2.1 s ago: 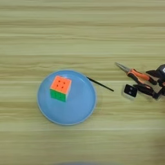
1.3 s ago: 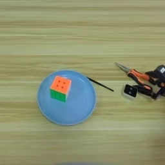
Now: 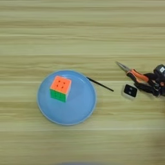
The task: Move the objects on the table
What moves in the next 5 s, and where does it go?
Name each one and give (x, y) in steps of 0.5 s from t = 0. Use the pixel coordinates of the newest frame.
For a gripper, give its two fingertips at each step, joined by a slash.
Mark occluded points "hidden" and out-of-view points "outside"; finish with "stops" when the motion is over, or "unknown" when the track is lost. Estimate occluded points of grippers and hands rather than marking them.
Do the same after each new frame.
orange and black needle-nose pliers: (137, 76) (135, 74) (125, 72) (115, 69) (108, 69) (104, 70) (100, 70) stops
black two-finger robot gripper: (134, 84)/(142, 75) (132, 81)/(139, 73) (123, 79)/(130, 70) (113, 78)/(120, 67) (107, 77)/(114, 66) (102, 77)/(110, 67) (98, 78)/(106, 68) (99, 69)/(110, 58) (102, 58)/(116, 44) (107, 63)/(121, 47) (114, 78)/(127, 61)

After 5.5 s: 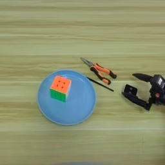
small black and silver camera module: (130, 92) (130, 92) (130, 92) (130, 92) (130, 92) (130, 92) (131, 90) (130, 89) (123, 80) (109, 86) (94, 92)
black two-finger robot gripper: (122, 93)/(132, 75) (121, 96)/(130, 77) (120, 99)/(128, 80) (119, 99)/(127, 81) (119, 97)/(126, 81) (118, 95)/(125, 81) (120, 92)/(124, 83) (118, 92)/(122, 83) (111, 84)/(114, 72) (97, 91)/(100, 79) (83, 98)/(86, 85)

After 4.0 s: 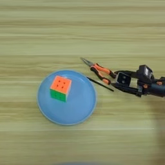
small black and silver camera module: (123, 80) (109, 86) (94, 92) (83, 97) (82, 98) stops
black two-finger robot gripper: (111, 84)/(114, 72) (97, 91)/(100, 79) (83, 98)/(86, 85) (72, 103)/(74, 90) (70, 104)/(74, 87) (69, 105)/(73, 84) (79, 91)/(87, 71) (92, 72)/(104, 56) (97, 68)/(111, 53) (96, 74)/(110, 60) (96, 78)/(109, 66)

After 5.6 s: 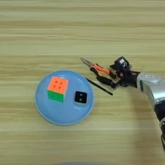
orange and black needle-nose pliers: (99, 71) (99, 71) (100, 70) (101, 69) (101, 69) (97, 75) (106, 78) (126, 76) (127, 79) stops
black two-finger robot gripper: (96, 77)/(110, 66) (97, 76)/(109, 65) (99, 75)/(108, 66) (99, 74)/(108, 66) (100, 74)/(108, 67) (96, 80)/(103, 73) (105, 82)/(112, 76) (125, 80)/(132, 72) (126, 82)/(134, 76) (124, 77)/(136, 69) (124, 60)/(142, 51)

